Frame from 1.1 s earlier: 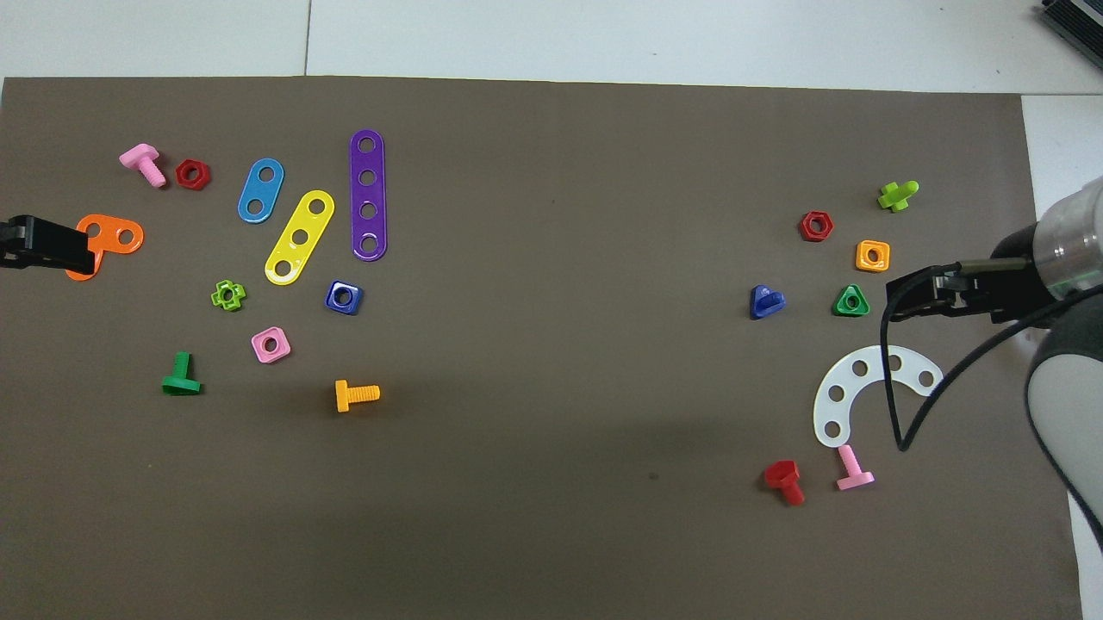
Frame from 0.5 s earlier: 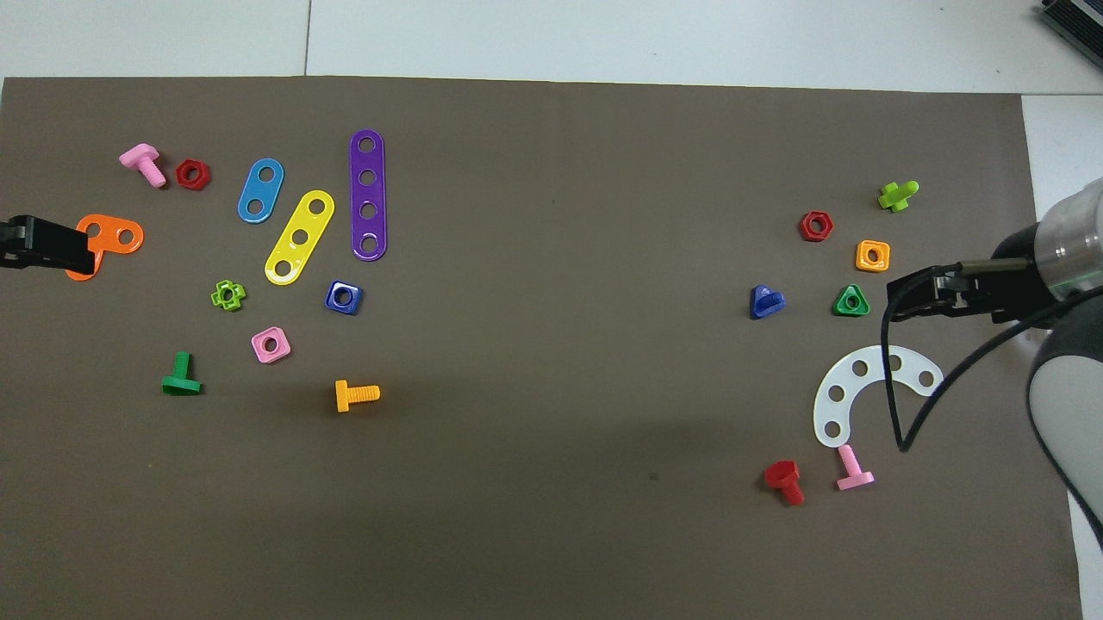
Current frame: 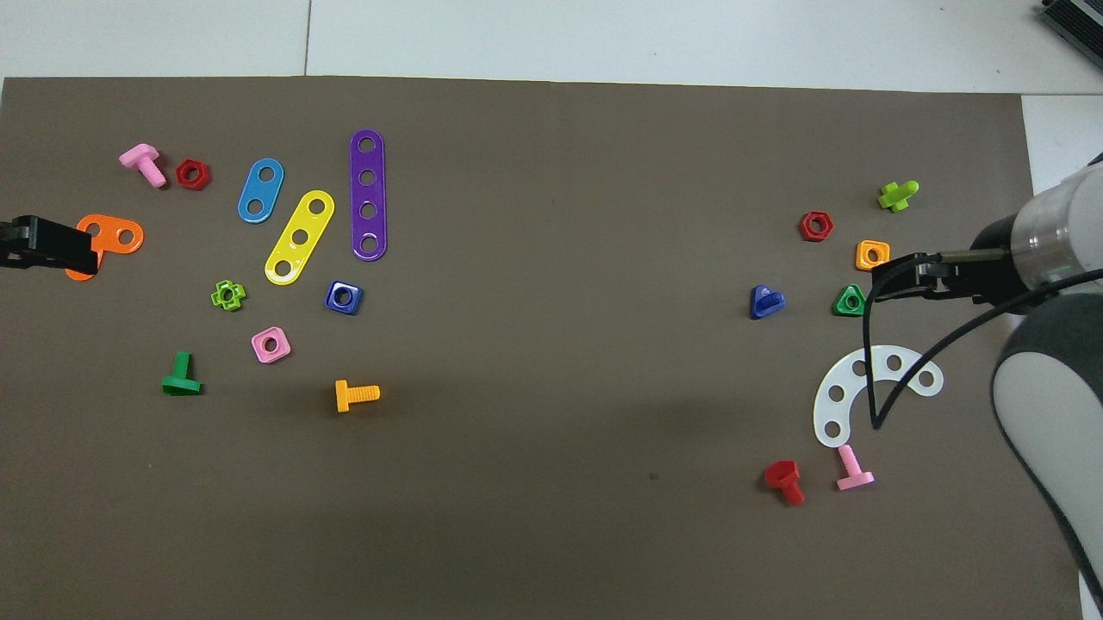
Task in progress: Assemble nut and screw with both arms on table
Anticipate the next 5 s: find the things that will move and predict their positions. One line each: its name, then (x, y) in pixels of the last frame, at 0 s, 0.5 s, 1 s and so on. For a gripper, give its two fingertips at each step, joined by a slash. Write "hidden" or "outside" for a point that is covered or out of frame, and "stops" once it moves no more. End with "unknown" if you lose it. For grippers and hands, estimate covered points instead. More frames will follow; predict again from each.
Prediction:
blue triangular-head screw: (765, 301) (765, 301) (765, 301) (765, 301) (765, 301) (760, 299) (750, 294) (643, 314) hidden hidden hidden
robot's left gripper: (82, 261)/outside (125, 261)/(25, 259) (186, 274)/(90, 265) (244, 283)/(162, 279) (340, 268)/(273, 258) (362, 282)/(307, 262) (362, 306)/(315, 282) (361, 310)/(322, 291) (360, 308)/(335, 295) (340, 298)/(311, 288) (353, 281)/(321, 280)
robot's right gripper: (974, 292)/(882, 292) (924, 301)/(844, 300) (860, 287)/(793, 287) (815, 282)/(761, 283) (800, 286)/(755, 288) (782, 295)/(756, 297) (778, 286)/(766, 286) (654, 303)/(641, 302) (583, 342)/(570, 342) (566, 363)/(554, 363) (585, 360)/(544, 360)

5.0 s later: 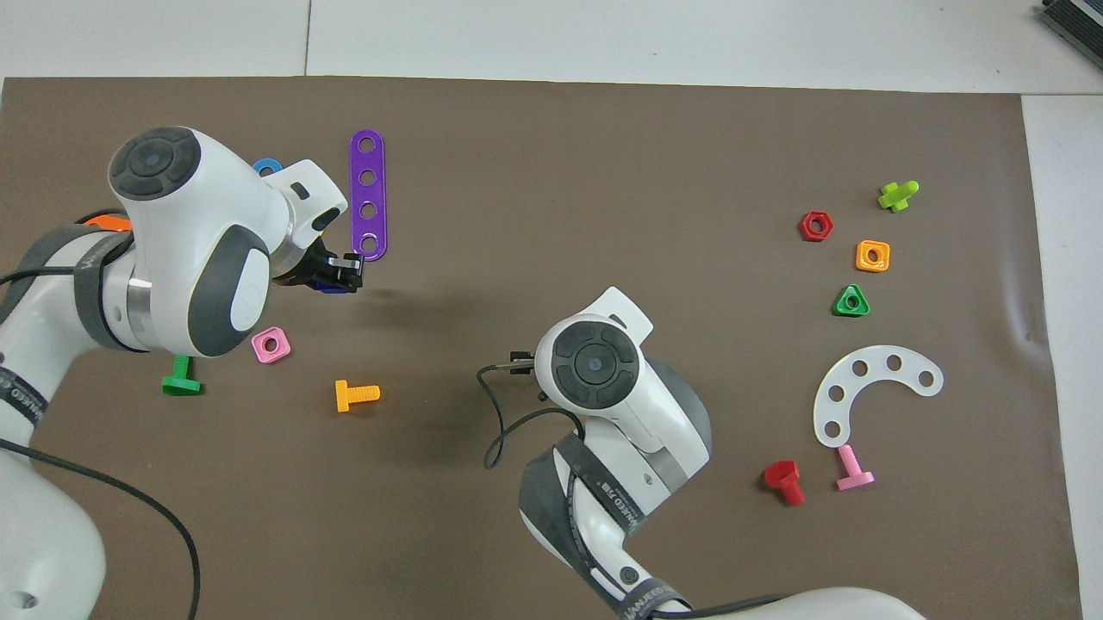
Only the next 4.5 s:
blue square nut: (333, 279) (412, 290) (479, 307) hidden hidden hidden hidden (553, 369) stops
robot's left gripper: (349, 280)/(317, 279) (432, 284)/(400, 290) (526, 321)/(497, 331) (569, 352)/(539, 362) (576, 376)/(546, 386) (577, 373)/(549, 383) (571, 362)/(539, 373) (496, 305)/(448, 321) (315, 290)/(259, 295) (137, 333)/(70, 329)
robot's right gripper: (582, 361)/(544, 362) (691, 326)/(621, 317) (887, 271)/(806, 253) (1003, 256)/(911, 236) (1004, 277)/(911, 266) (1001, 281)/(907, 272) stops

